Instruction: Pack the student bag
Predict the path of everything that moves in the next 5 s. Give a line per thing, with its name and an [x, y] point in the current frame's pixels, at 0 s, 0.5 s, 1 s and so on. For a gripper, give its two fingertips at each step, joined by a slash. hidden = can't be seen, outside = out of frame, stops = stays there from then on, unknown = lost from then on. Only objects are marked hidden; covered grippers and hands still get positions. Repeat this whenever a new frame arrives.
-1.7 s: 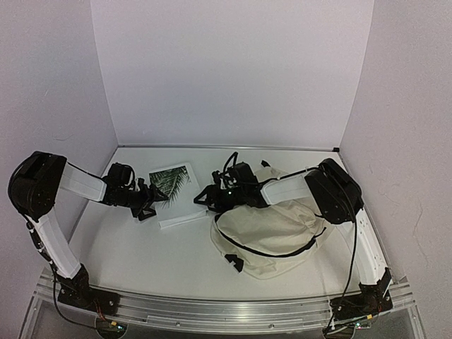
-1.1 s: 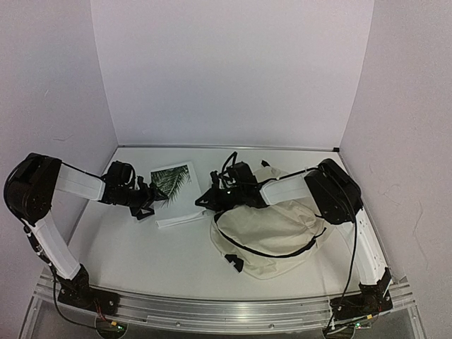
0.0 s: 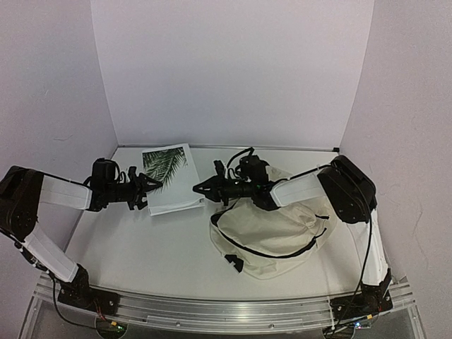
white book with palm leaf cover: [172, 179] [182, 185] [192, 190] [207, 201] [217, 205] [220, 204] [222, 187] [226, 163] [223, 154] [215, 154] [201, 155]
robot's left gripper: [157, 196]/[162, 184] [154, 182]/[156, 176] [165, 187]/[167, 183] [182, 200]/[182, 196] [190, 203]/[189, 199] [195, 201]/[193, 193] [166, 179]/[171, 169] [174, 174]/[176, 162] [192, 168]/[191, 160] [188, 163]/[188, 159] [171, 161]/[171, 156]
robot's right gripper: [195, 190]/[195, 191] [198, 166]/[207, 176] [230, 161]/[249, 164] [244, 158]/[255, 162] [243, 177]/[250, 185] [244, 180]/[246, 185] [249, 162]/[253, 169] [255, 140]/[258, 146] [257, 138]/[259, 144] [257, 139]/[261, 147] [263, 146]/[278, 153]

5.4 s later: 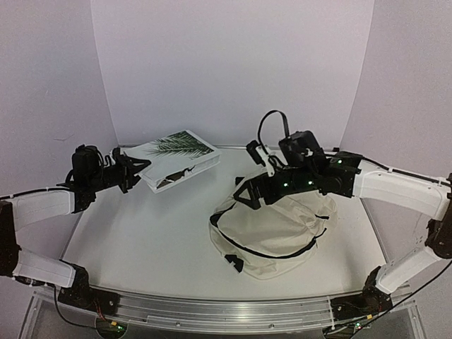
white book with palm leaf cover: [173, 160] [163, 164] [160, 167] [164, 169] [173, 170] [191, 181] [221, 190] [242, 187] [242, 190] [242, 194] [247, 191]
cream backpack with black zipper: [272, 223] [272, 223] [272, 223] [269, 218] [262, 205] [258, 200] [259, 200] [260, 199] [261, 198] stops
orange book: hidden hidden hidden [266, 216] [257, 203] [251, 194] hidden hidden hidden hidden hidden
yellow book: hidden hidden hidden [253, 220] [243, 208] [237, 199] hidden hidden hidden hidden hidden
robot's left gripper: [149, 166]/[149, 162] [140, 170]/[140, 166] [138, 173]/[138, 169] [138, 173]/[139, 169] [142, 172]/[143, 169] [160, 188]/[160, 185] [191, 191]/[192, 188] [210, 193]/[219, 182] [187, 190]/[205, 180] [201, 201]/[210, 196] [212, 196]/[219, 191]
robot's right gripper: [236, 196]/[259, 185] [226, 242]/[246, 220] [236, 234]/[249, 220] [258, 182]/[258, 182] [250, 134]/[250, 134] [243, 131]/[244, 131] [239, 134]/[240, 134] [238, 136]/[238, 136] [239, 135]/[239, 135] [234, 135]/[235, 135] [235, 132]/[235, 132]

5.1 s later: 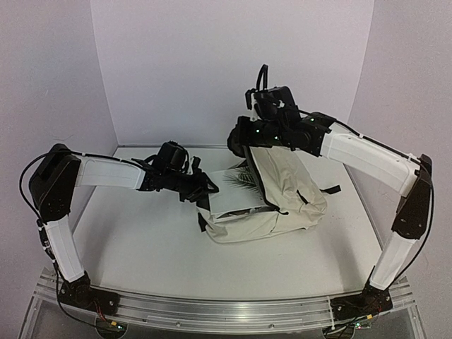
white book with palm leaf cover: [248, 191] [265, 187] [269, 190] hidden hidden hidden hidden hidden hidden hidden hidden
cream backpack with black zipper: [264, 196] [255, 195] [255, 196] [250, 201] [247, 204] [247, 203] [246, 202] [243, 198] [240, 193] stops
orange book: hidden [247, 192] [248, 193] [242, 197] [239, 199] hidden hidden hidden hidden hidden hidden
yellow book: hidden [232, 197] [233, 198] [227, 201] [223, 202] hidden hidden hidden hidden hidden hidden
robot's left gripper: [212, 195]/[219, 190] [233, 172]/[238, 167] [236, 184]/[242, 178] [196, 181]/[211, 173] [159, 192]/[176, 179] [170, 209]/[184, 197] [183, 216]/[190, 209] [191, 179]/[192, 178] [165, 163]/[171, 157] [176, 166]/[191, 163] [227, 217]/[244, 225]
robot's right gripper: [233, 132]/[234, 132] [223, 130]/[223, 131] [222, 134]/[222, 134] [215, 144]/[215, 144] [171, 172]/[192, 166] [230, 147]/[258, 148] [250, 157]/[277, 161] [260, 161]/[287, 164] [262, 179]/[289, 181] [264, 192]/[281, 193] [260, 204]/[271, 204]

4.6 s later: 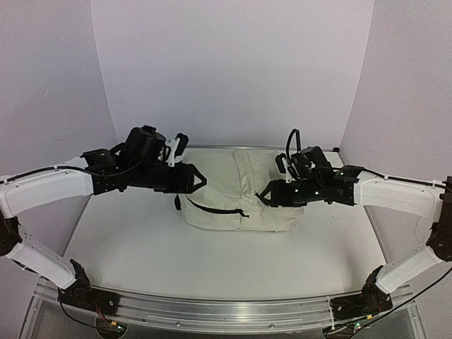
robot's left gripper: [190, 184]/[206, 183] [236, 215]/[253, 222] [240, 214]/[257, 225] [242, 214]/[248, 219] [240, 220]/[240, 221] [219, 212]/[220, 213] [194, 202]/[194, 202] [181, 193]/[181, 193] stops
robot's right gripper: [261, 197]/[275, 198] [260, 205]/[271, 206] [261, 204]/[273, 205] [262, 205]/[273, 206] [264, 206]/[277, 207] [269, 209]/[282, 210] [272, 212]/[284, 213] [265, 209]/[280, 209] [209, 199]/[224, 189] [197, 207]/[207, 197] [197, 204]/[198, 203]

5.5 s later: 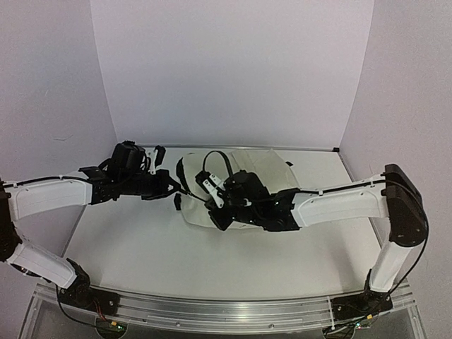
cream backpack with black zipper: [239, 189] [242, 195] [241, 197] [240, 198] [240, 198] [240, 199] [242, 202] [243, 207] [244, 210] [244, 214] [242, 219]
robot's left gripper: [178, 186]/[178, 186] [172, 170]/[173, 170] [177, 165]/[178, 165] [176, 173]/[176, 173] [173, 172]/[173, 172] [172, 173]/[172, 173] [173, 178]/[173, 178] [178, 178]/[178, 178] [192, 174]/[192, 174] [196, 178]/[197, 178] [196, 180]/[196, 180]
robot's right gripper: [208, 205]/[208, 205] [230, 220]/[230, 220] [238, 224]/[243, 220] [195, 185]/[217, 176] [183, 195]/[199, 186] [190, 192]/[190, 191] [192, 204]/[192, 204] [198, 216]/[198, 216] [201, 225]/[201, 225] [197, 236]/[197, 236] [195, 240]/[200, 236]

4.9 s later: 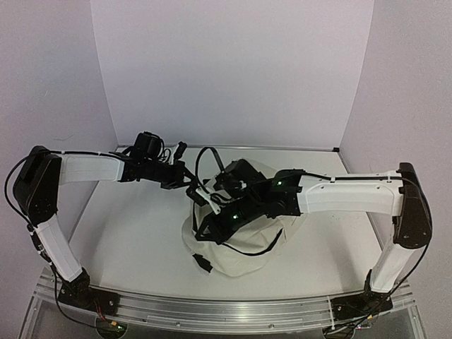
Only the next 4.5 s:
robot's left gripper: [196, 181]/[196, 180] [190, 176]/[191, 176] [160, 166]/[175, 160] [155, 189]/[170, 184] [165, 197]/[178, 192] [180, 205]/[192, 201] [191, 202]/[193, 201] [190, 198]/[190, 198] [186, 198]/[187, 198] [186, 198]/[186, 197]
robot's right gripper: [197, 238]/[198, 238] [204, 199]/[222, 193] [191, 187]/[208, 180] [184, 188]/[196, 183] [187, 183]/[187, 183] [191, 181]/[192, 181] [197, 181]/[198, 181] [203, 179]/[203, 179] [212, 175]/[212, 175] [214, 169]/[215, 169]

